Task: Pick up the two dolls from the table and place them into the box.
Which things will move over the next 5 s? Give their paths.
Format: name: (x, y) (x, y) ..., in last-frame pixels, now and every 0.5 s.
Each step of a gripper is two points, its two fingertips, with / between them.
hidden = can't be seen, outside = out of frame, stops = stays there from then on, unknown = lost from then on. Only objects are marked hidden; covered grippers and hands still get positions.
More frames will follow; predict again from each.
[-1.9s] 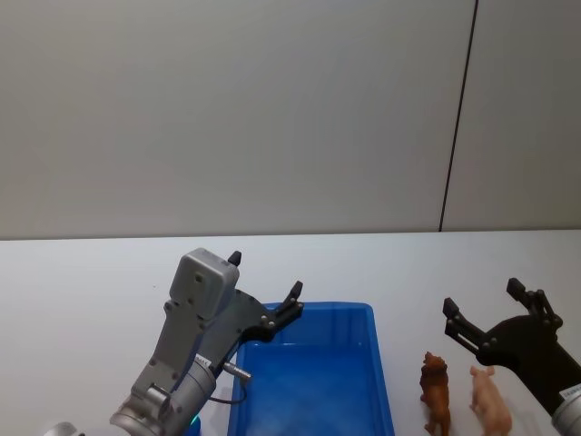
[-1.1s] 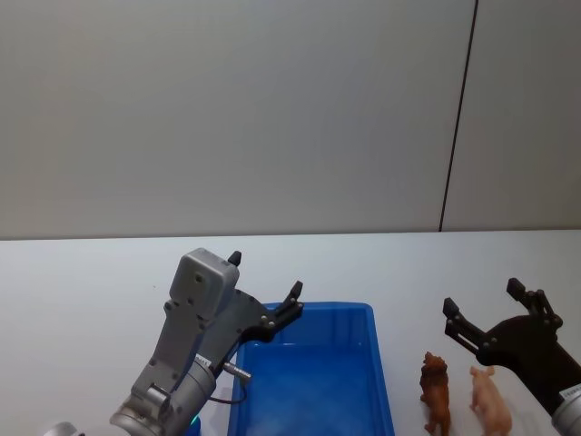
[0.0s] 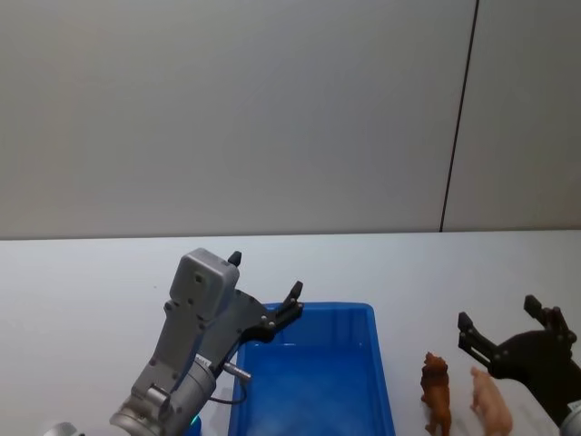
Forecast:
pink toy pig: (491, 402) (491, 402) (491, 402) (491, 402) (487, 386) (482, 365) (443, 345) (382, 328) (301, 400) (284, 419) (284, 419)
robot's right gripper: (463, 320)/(525, 303) (474, 353)/(536, 338) (476, 386)/(537, 372) (471, 406)/(522, 393) (480, 414)/(504, 407) (477, 388)/(500, 380) (440, 345)/(463, 335) (373, 331)/(394, 318) (313, 349)/(353, 319) (336, 357)/(387, 325) (393, 363)/(449, 339)

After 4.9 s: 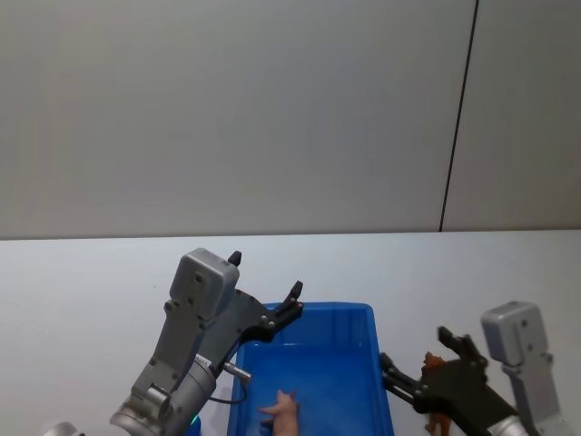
brown toy lion: (436, 392) (436, 392) (436, 392) (436, 392) (431, 388) (432, 354) (415, 311) (340, 335) (289, 364) stops
robot's right gripper: (383, 360)/(439, 335) (417, 375)/(475, 354) (417, 393)/(474, 374) (415, 408)/(459, 395) (426, 412)/(444, 406) (432, 382)/(449, 376) (412, 334)/(429, 327) (349, 326)/(371, 315) (329, 335)/(375, 313) (372, 337)/(427, 316) (401, 338)/(459, 320)

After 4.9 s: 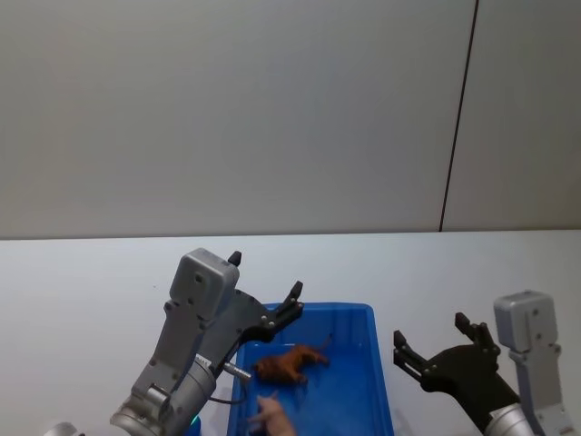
rounded blue toy: (182, 423) (182, 423) (182, 423) (182, 423) (182, 423) (182, 423) (182, 423) (181, 422) (185, 403) (205, 359) (224, 332)
robot's left gripper: (236, 253)/(294, 282) (217, 265)/(277, 291) (182, 291)/(244, 311) (159, 322)/(221, 338) (149, 350)/(209, 365) (148, 369)/(207, 383) (156, 385)/(204, 395) (168, 400)/(190, 405) (173, 387)/(187, 390) (194, 335)/(205, 338) (233, 298)/(244, 303)
robot's right gripper: (398, 338)/(456, 320) (409, 339)/(468, 322) (412, 339)/(471, 322) stops

